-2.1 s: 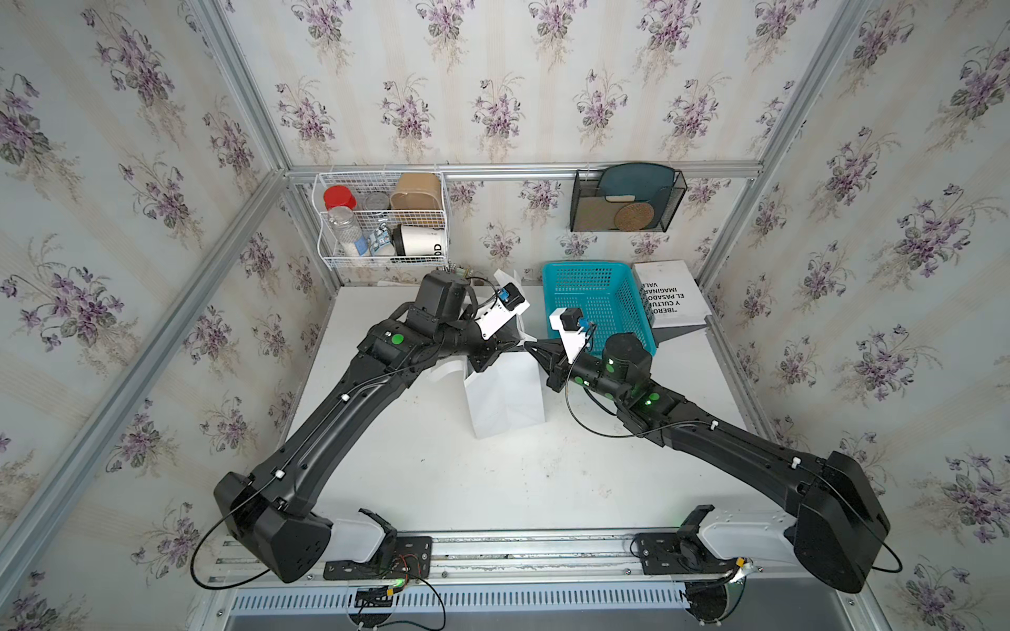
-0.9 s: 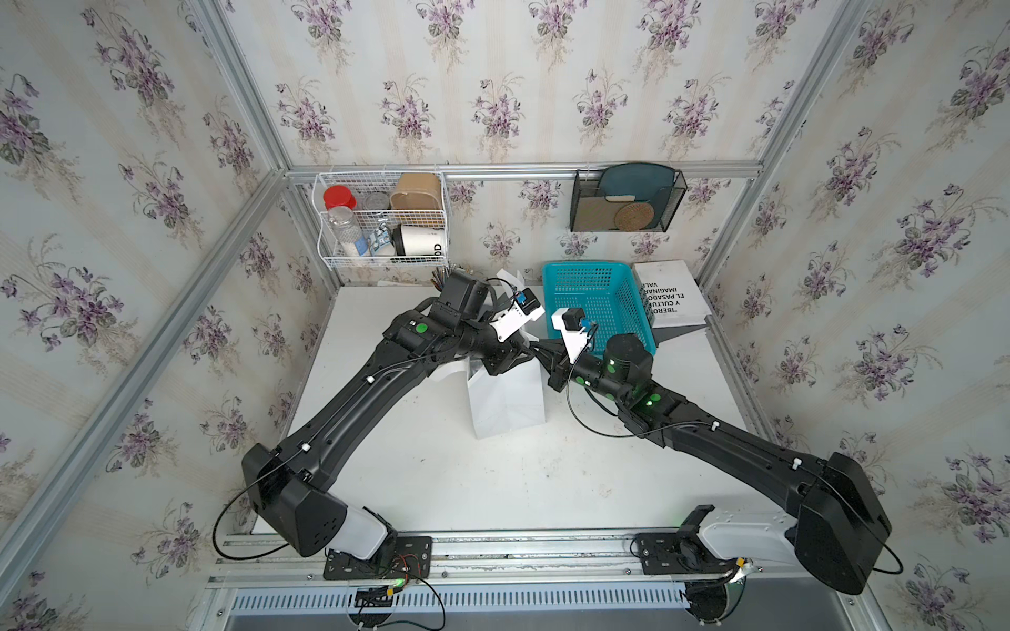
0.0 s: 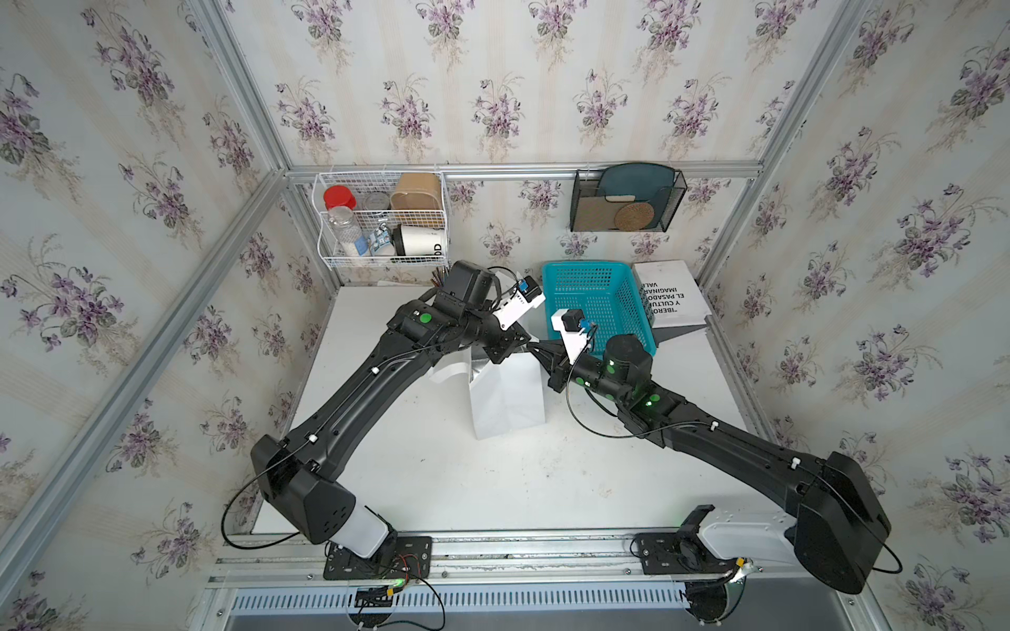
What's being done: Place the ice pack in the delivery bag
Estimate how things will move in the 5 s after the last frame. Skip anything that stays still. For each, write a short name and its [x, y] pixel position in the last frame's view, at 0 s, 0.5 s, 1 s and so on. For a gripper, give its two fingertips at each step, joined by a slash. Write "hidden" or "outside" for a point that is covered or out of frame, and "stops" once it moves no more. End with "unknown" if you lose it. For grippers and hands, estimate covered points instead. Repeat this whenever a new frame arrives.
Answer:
white insulated delivery bag: [503, 375] [503, 372] [505, 366] [513, 369] [518, 379] [521, 379] stops
thin white backing strip: hidden [522, 323] [494, 281] hidden [390, 347] [369, 437] stops
robot's left gripper: [524, 333]/[529, 339] [502, 326]/[502, 327] [447, 248]/[448, 249] [369, 264]/[370, 264] [371, 300]/[408, 302] [401, 348]/[425, 344] [484, 300]/[505, 322] [482, 317]/[496, 338] [479, 303]/[496, 327] [491, 336]/[492, 337] [474, 341]/[496, 351]
robot's right gripper: [527, 345]/[528, 344] [533, 345]/[534, 344] [546, 363]/[547, 362] [557, 366]/[558, 365] [558, 364]/[559, 363] [562, 366]/[563, 365] [562, 371]/[563, 370] [569, 356]/[570, 355] [572, 358]/[573, 357] [573, 346]/[575, 343] [571, 355]/[593, 330]

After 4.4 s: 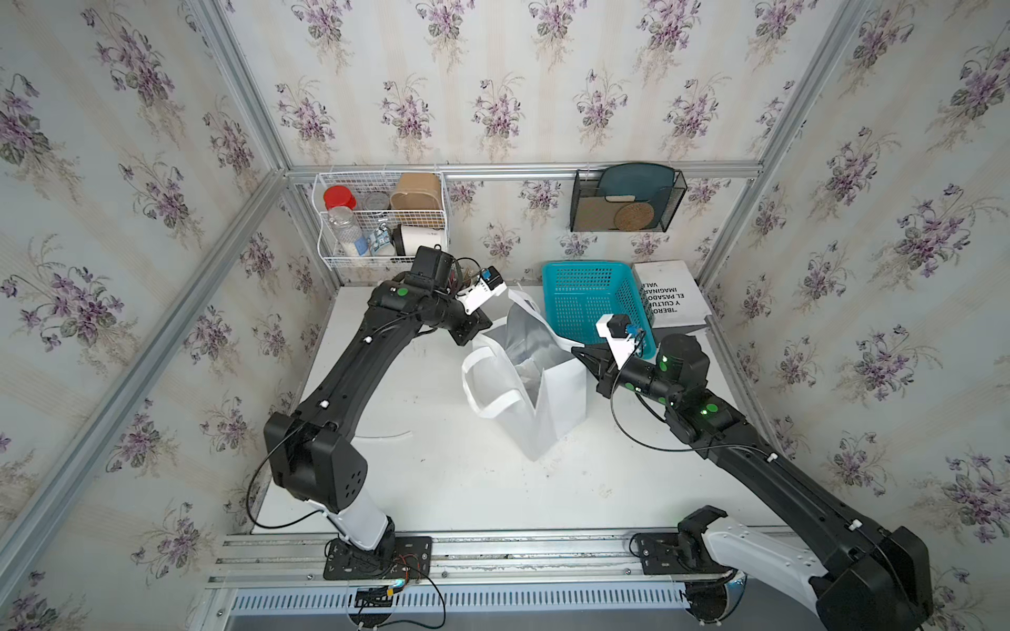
robot's left gripper: [491, 324]/[491, 325] [483, 349]/[499, 357] [445, 341]/[468, 357] [461, 345]/[476, 373] [465, 283]/[479, 310] [529, 276]/[541, 291] [544, 317]/[552, 326] [544, 327]/[552, 334] [541, 304]/[551, 315] [478, 327]/[499, 351] [468, 353]/[491, 377]
robot's right gripper: [573, 349]/[574, 348] [570, 348]/[589, 328] [578, 397]/[600, 367] [572, 393]/[594, 361] [569, 378]/[593, 346] [575, 376]/[598, 344] [570, 368]/[591, 335] [562, 347]/[575, 317] [557, 343]/[561, 328] [558, 342]/[558, 340] [556, 342]/[556, 341]

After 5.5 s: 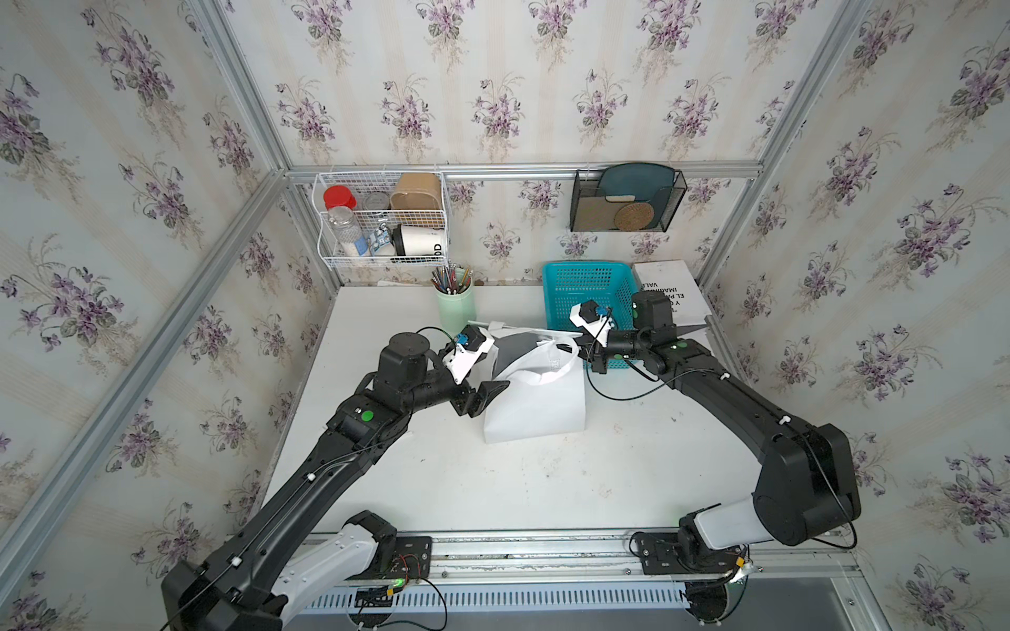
robot's left gripper: [486, 355]/[507, 382] [470, 359]/[493, 381] [459, 336]/[481, 356] [481, 332]/[492, 356] [487, 351]/[490, 377] [489, 358]/[489, 360] [490, 356]/[490, 358] stops
robot's right gripper: [558, 345]/[558, 343] [556, 346]/[557, 344] [556, 349]/[557, 347] [556, 350]/[556, 348] [552, 353]/[552, 351] [554, 353]/[554, 352] [559, 358]/[565, 335] [535, 319]/[545, 303] [518, 352]/[530, 328] [508, 381]/[509, 373] [489, 357]/[496, 333]

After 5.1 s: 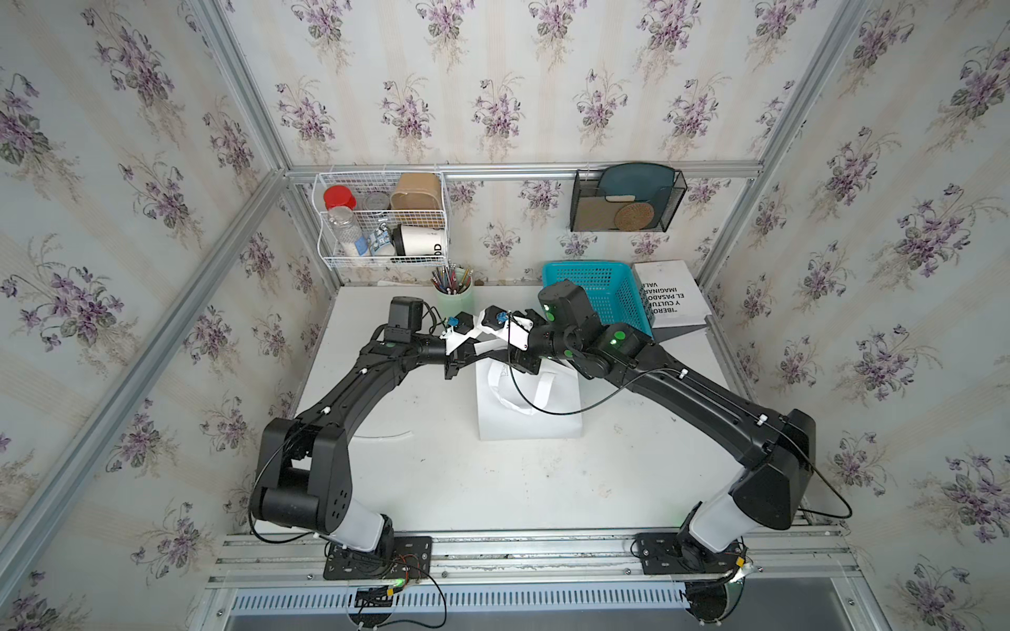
robot's left gripper: [494, 352]/[495, 353] [494, 352]/[495, 353] [494, 351]/[494, 353] [495, 354]/[495, 355] [493, 354]/[494, 355] [494, 353]/[495, 354] [466, 328]/[473, 342] [458, 340]/[471, 330] [470, 369]/[478, 348] [490, 348]/[494, 332] [487, 351]/[490, 337]
robot's right gripper: [488, 355]/[495, 331] [497, 364]/[500, 349] [495, 364]/[497, 354] [495, 363]/[501, 340] [496, 351]/[498, 341] [502, 355]/[503, 351] stops

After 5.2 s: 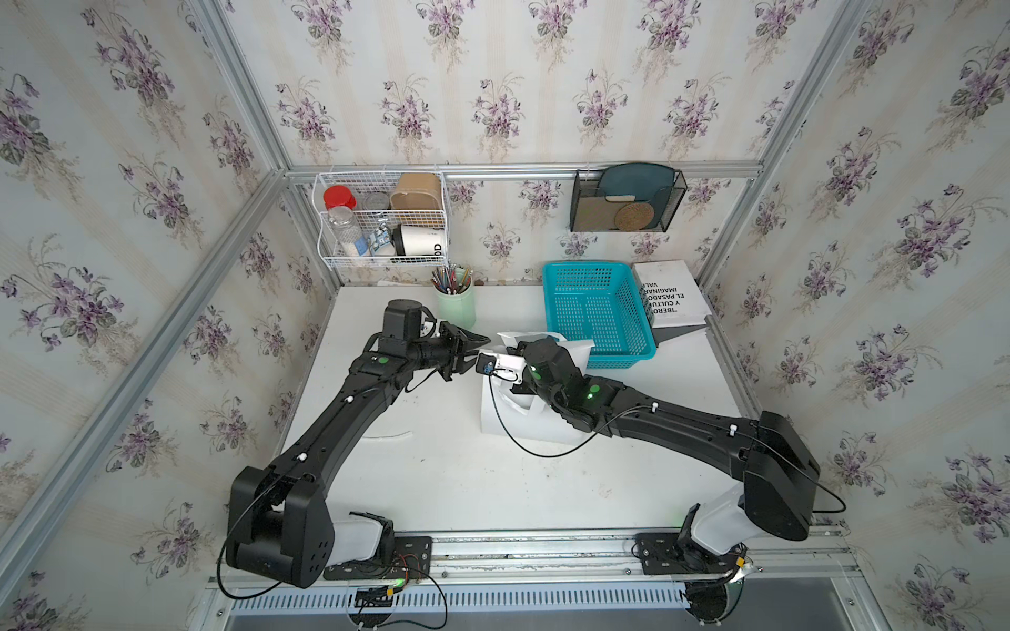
robot's left gripper: [486, 352]/[489, 340] [481, 360]/[484, 347] [490, 353]/[492, 342] [494, 352]/[494, 351] [495, 359]/[495, 359] stops
robot's right gripper: [508, 351]/[508, 349] [505, 354]/[506, 352] [505, 353]/[505, 351] [500, 363]/[506, 344] [497, 365]/[504, 340] [507, 369]/[515, 343] [514, 363]/[519, 350] [528, 371]/[541, 341] [562, 375]/[581, 346] [571, 379]/[598, 354] [578, 381]/[590, 372]

